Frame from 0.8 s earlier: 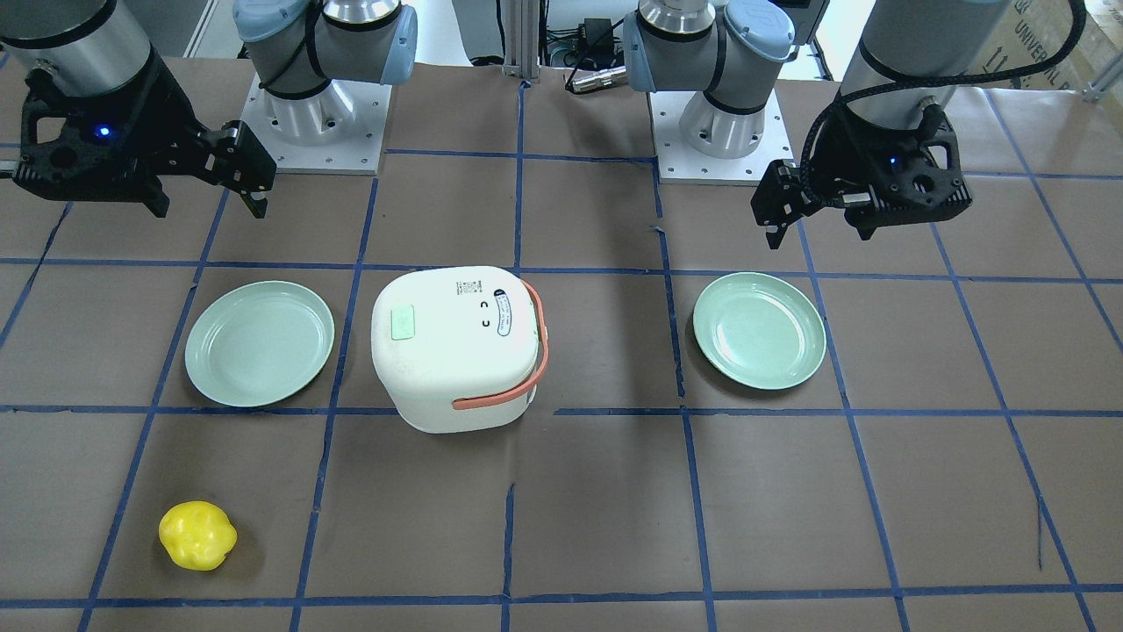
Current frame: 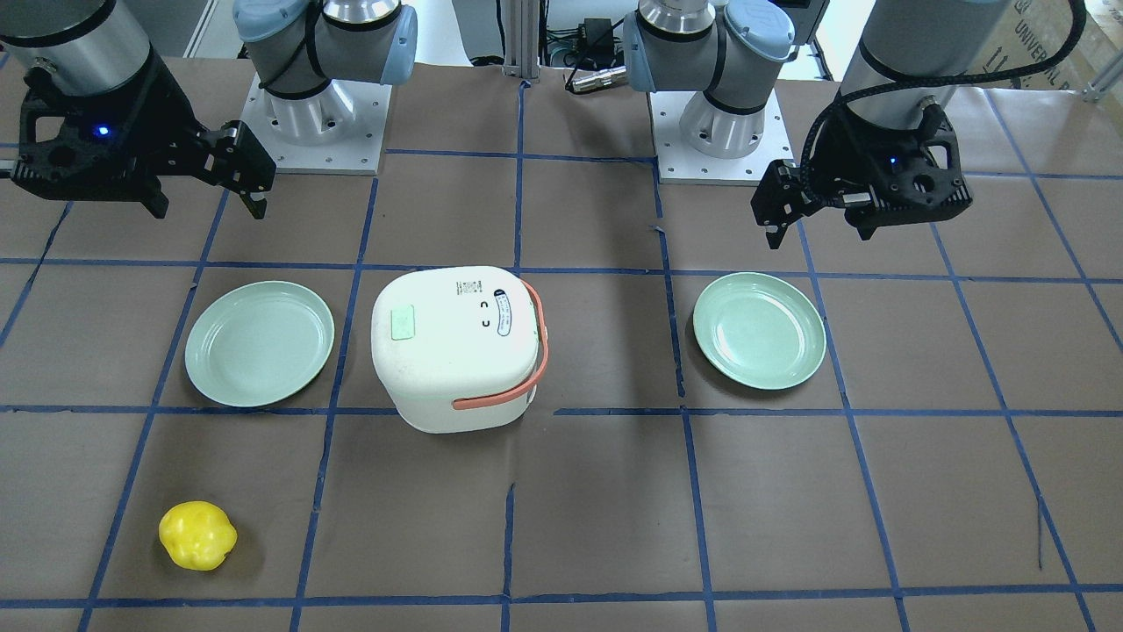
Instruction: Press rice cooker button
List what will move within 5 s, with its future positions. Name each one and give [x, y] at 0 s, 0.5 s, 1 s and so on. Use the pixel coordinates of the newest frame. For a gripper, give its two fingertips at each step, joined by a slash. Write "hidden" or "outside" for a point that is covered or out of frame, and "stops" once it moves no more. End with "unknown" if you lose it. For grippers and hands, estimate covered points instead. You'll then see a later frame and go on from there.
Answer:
robot's right gripper: [258, 213]/[168, 211] [257, 216]/[166, 214] [258, 217]/[167, 215] [258, 216]/[167, 214] [263, 213]/[172, 214] [292, 226]/[213, 231] [363, 274]/[297, 280] [366, 299]/[348, 301] [383, 320]/[377, 321] [400, 325]/[392, 326] [401, 326]/[393, 327]

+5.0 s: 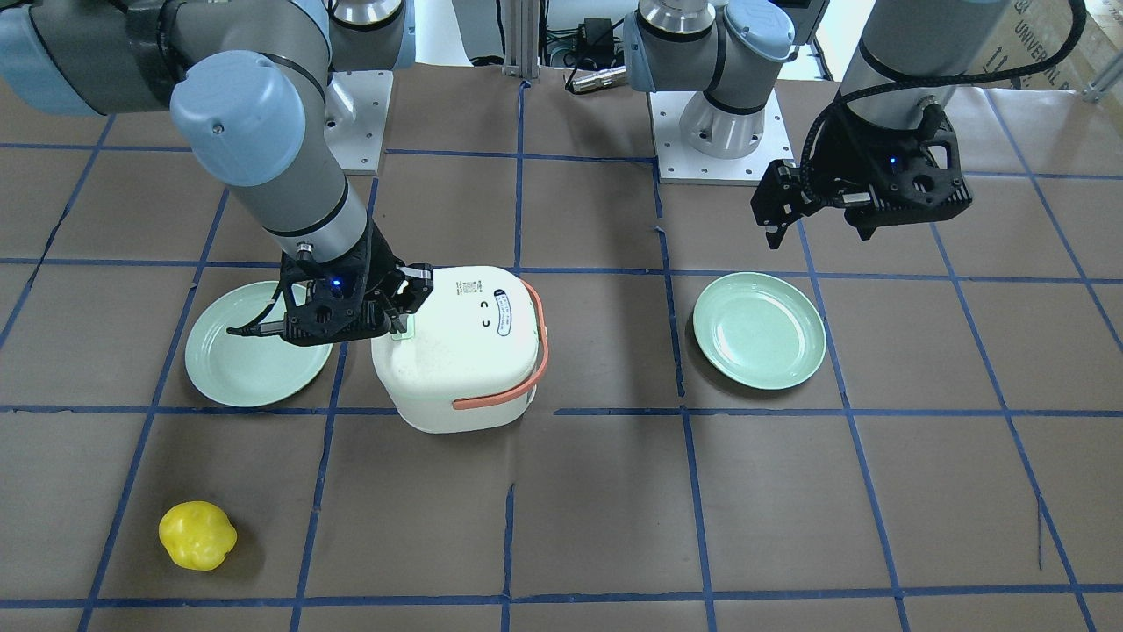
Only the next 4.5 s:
robot's right gripper: [401, 326]/[393, 327] [401, 328]/[394, 329] [403, 330]/[396, 330] [403, 331]/[397, 332] [398, 325]/[386, 326] [379, 277]/[328, 277] [329, 237]/[229, 239] [285, 236]/[183, 239] [289, 229]/[190, 234] [302, 220]/[207, 226]

